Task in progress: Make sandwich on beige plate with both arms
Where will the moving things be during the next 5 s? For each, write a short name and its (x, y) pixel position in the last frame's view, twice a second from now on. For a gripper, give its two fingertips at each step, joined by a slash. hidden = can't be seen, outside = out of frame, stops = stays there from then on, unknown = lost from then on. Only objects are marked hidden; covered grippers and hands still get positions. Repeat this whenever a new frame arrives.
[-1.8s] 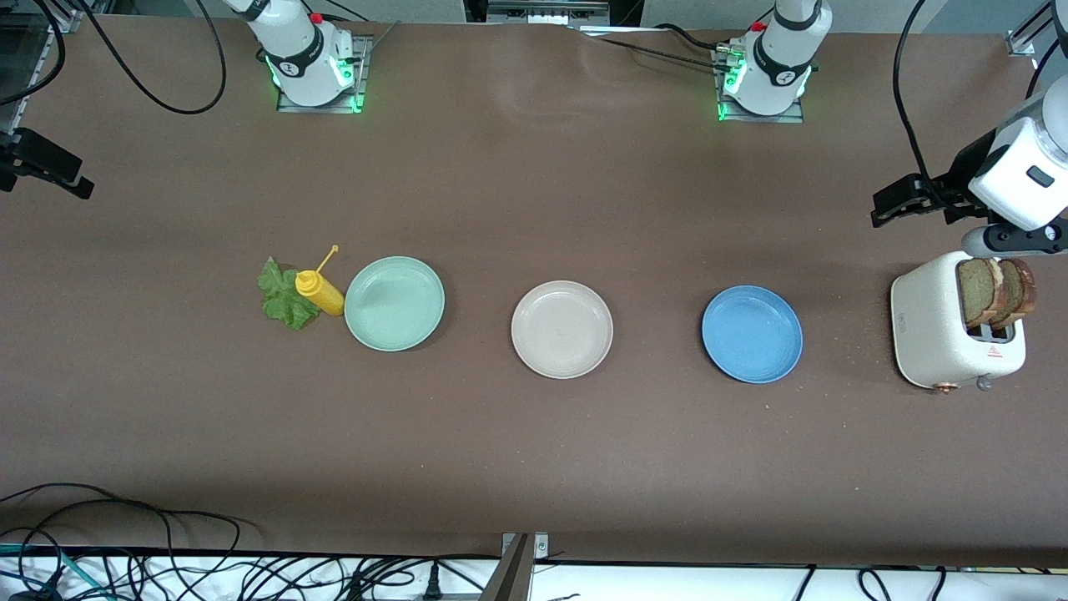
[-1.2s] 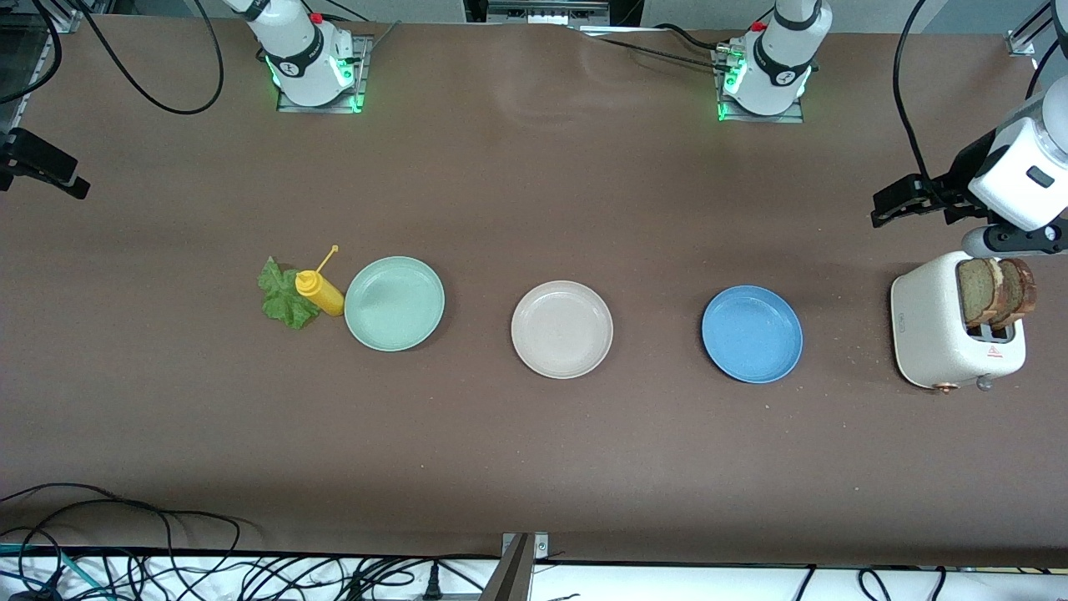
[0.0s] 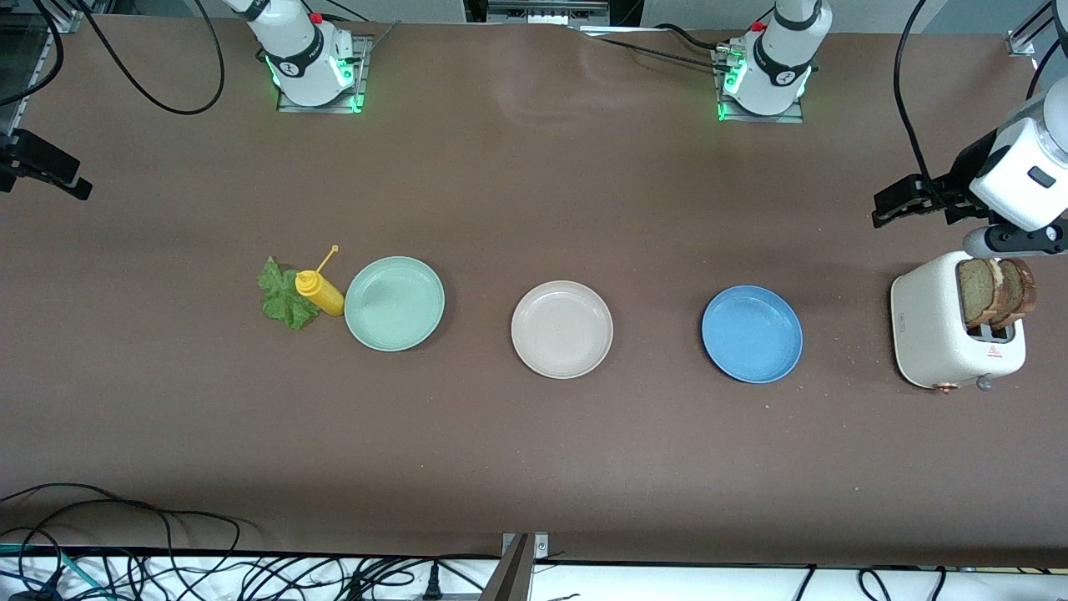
robot's left gripper: (876, 220)/(944, 217) (877, 220)/(944, 217) (882, 221)/(950, 217) (888, 223)/(956, 219) (901, 227)/(970, 224) (927, 233)/(997, 230) (952, 241)/(1023, 241) (977, 248)/(1048, 250) (994, 269)/(1063, 274) (981, 290)/(1044, 294) (969, 295)/(1028, 299)
robot's right gripper: (14, 186)/(85, 194) (34, 205)/(101, 213) (89, 236)/(151, 242) (160, 265)/(215, 270) (200, 268)/(247, 281) (212, 266)/(257, 282) (196, 257)/(243, 271) (204, 265)/(250, 278) (214, 273)/(258, 286) (235, 284)/(275, 301) (253, 285)/(285, 311)

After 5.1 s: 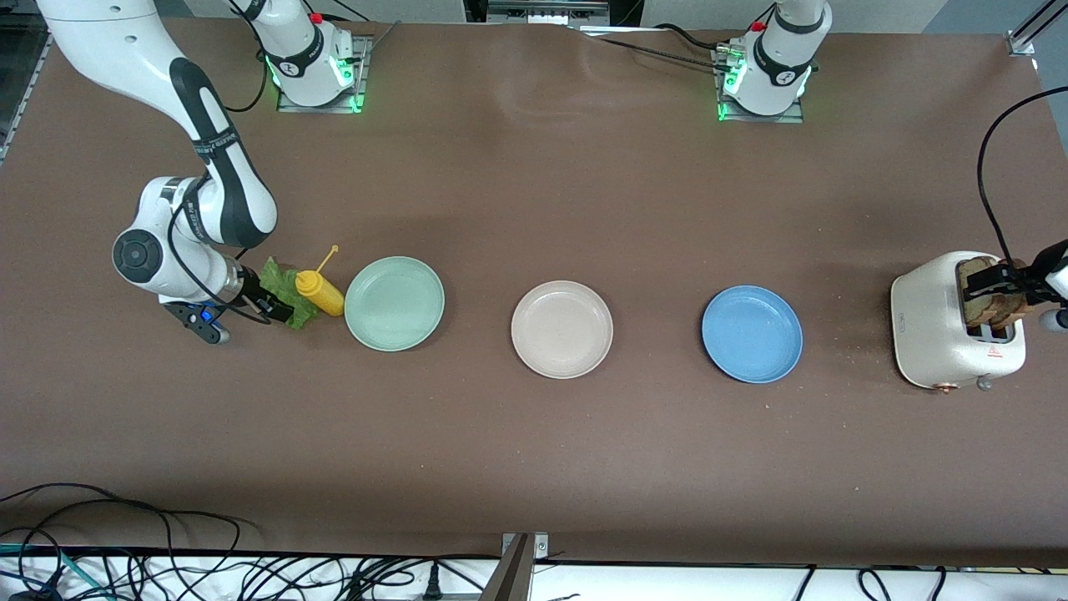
green lettuce leaf: (287, 294) (287, 294) (290, 295) (281, 296) (267, 296) (238, 284) (192, 259) (165, 244) (169, 241) (172, 234) (172, 232)
bread slice: (980, 292) (980, 292) (981, 292) (990, 291) (1002, 290) (958, 287) (849, 282) (748, 274) (663, 269) (599, 285) (562, 312)
robot's left gripper: (967, 296)/(1025, 299) (950, 293)/(1005, 296) (953, 288)/(1004, 290) (971, 287)/(991, 289) (1010, 282)/(1019, 283) (1010, 280)/(1017, 281) (886, 273)/(891, 275) (765, 269)/(769, 271) (676, 266)/(679, 269) (612, 281)/(615, 283) (574, 308)/(577, 310)
robot's right gripper: (255, 285)/(286, 311) (263, 284)/(291, 312) (273, 291)/(292, 309) (283, 300)/(285, 302) (277, 301)/(279, 303) (230, 295)/(233, 297) (176, 273)/(180, 275) (160, 253)/(164, 254) (164, 252)/(168, 253) (165, 244)/(169, 246) (164, 242)/(170, 243)

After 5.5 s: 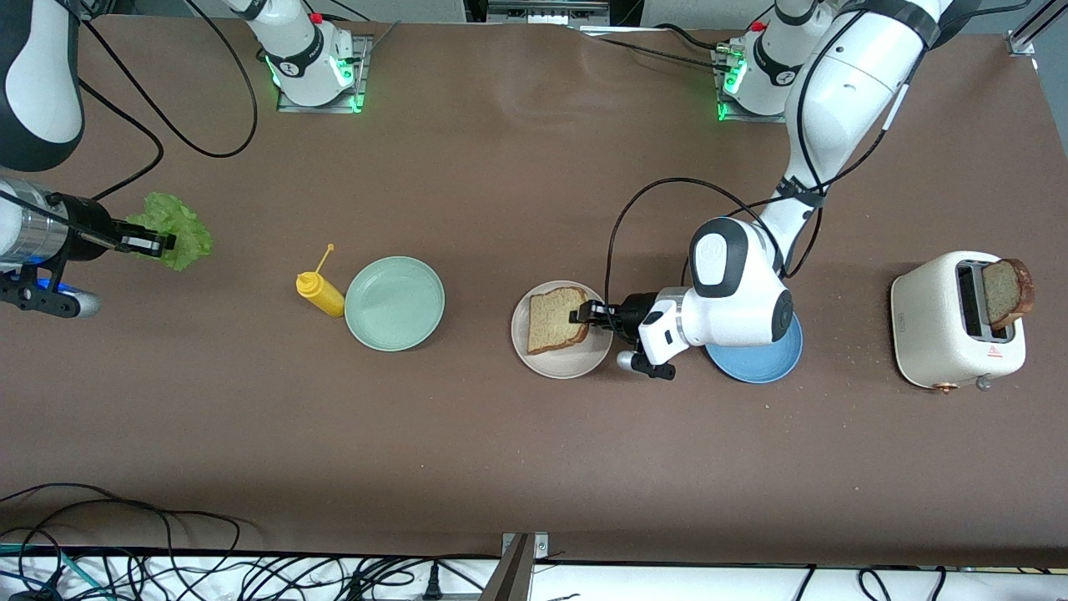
green lettuce leaf: (172, 230) (172, 230) (172, 230) (173, 230) (184, 230) (270, 264) (364, 296) (458, 322) (529, 321) (556, 316) (572, 314)
robot's left gripper: (570, 316)/(573, 317) (566, 314)/(569, 315) (570, 320)/(593, 327) (587, 332)/(618, 343) (641, 361)/(678, 374) (711, 378)/(756, 393) (781, 383)/(833, 396) (789, 380)/(842, 392) stops
robot's right gripper: (164, 240)/(170, 242) (164, 240)/(170, 241) (164, 240)/(170, 241) (164, 239)/(171, 240) (174, 239)/(180, 240) (241, 268)/(247, 269) (366, 315)/(371, 317) (451, 336)/(454, 337) (516, 327)/(519, 328) (540, 328)/(544, 328) (562, 322)/(568, 322)

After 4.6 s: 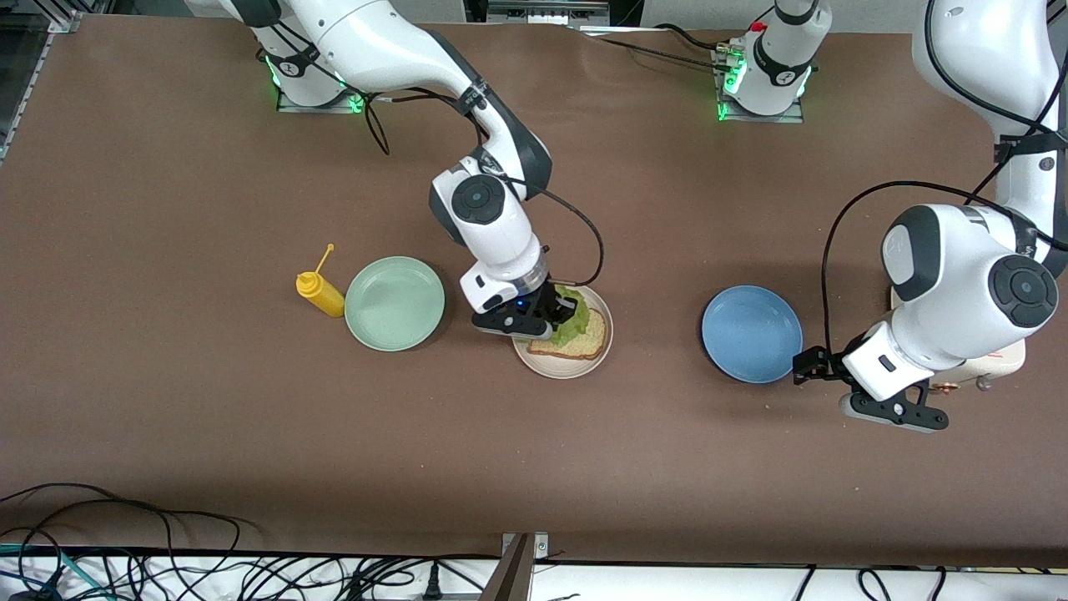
green lettuce leaf: (564, 316) (575, 313) (569, 333) stops
robot's left gripper: (797, 378)/(850, 390) (797, 378)/(850, 390) (800, 376)/(853, 388) (800, 376)/(853, 387) (800, 375)/(853, 387) (800, 375)/(853, 387) (800, 375)/(853, 387) (802, 371)/(856, 383) (826, 349)/(883, 361) (849, 326)/(910, 339) (863, 320)/(926, 333)
robot's right gripper: (550, 327)/(553, 328) (561, 322)/(567, 323) (546, 319)/(585, 322) (512, 316)/(561, 322) (417, 310)/(473, 308) (271, 269)/(335, 264) (164, 255)/(223, 239) (164, 266)/(210, 241) (196, 278)/(229, 244) (220, 291)/(243, 249) (250, 300)/(265, 256)

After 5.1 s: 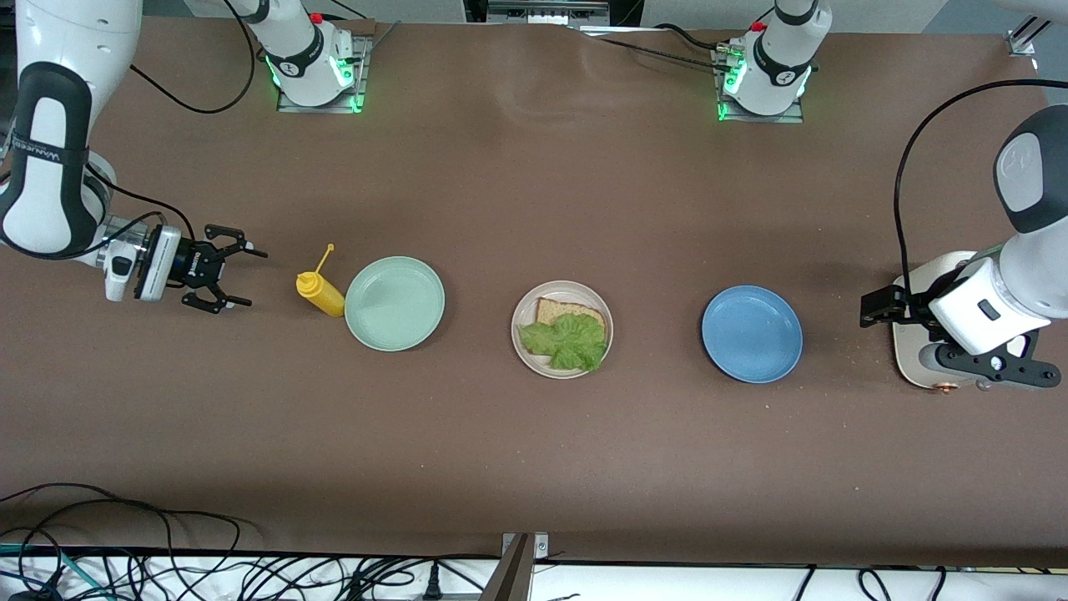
yellow mustard bottle: (320, 292) (320, 292) (320, 292) (320, 292) (322, 291) (312, 297) (282, 306) (275, 320) (315, 335) (361, 318) (380, 283)
robot's left gripper: (864, 320)/(927, 333) (869, 317)/(933, 330) (893, 314)/(959, 325) (904, 312)/(971, 322) (972, 304)/(1045, 312) (1006, 285)/outside (1013, 291)/outside (1010, 303)/outside (1006, 305)/outside (998, 300)/(1056, 303) (996, 281)/(1016, 282)
robot's right gripper: (251, 301)/(266, 257) (270, 310)/(284, 266) (293, 312)/(305, 268) (309, 314)/(320, 271) (321, 310)/(329, 271) (321, 305)/(324, 291) (287, 310)/(288, 305) (282, 325)/(283, 320) (315, 335)/(317, 330) (347, 321)/(350, 316) (393, 299)/(396, 293)

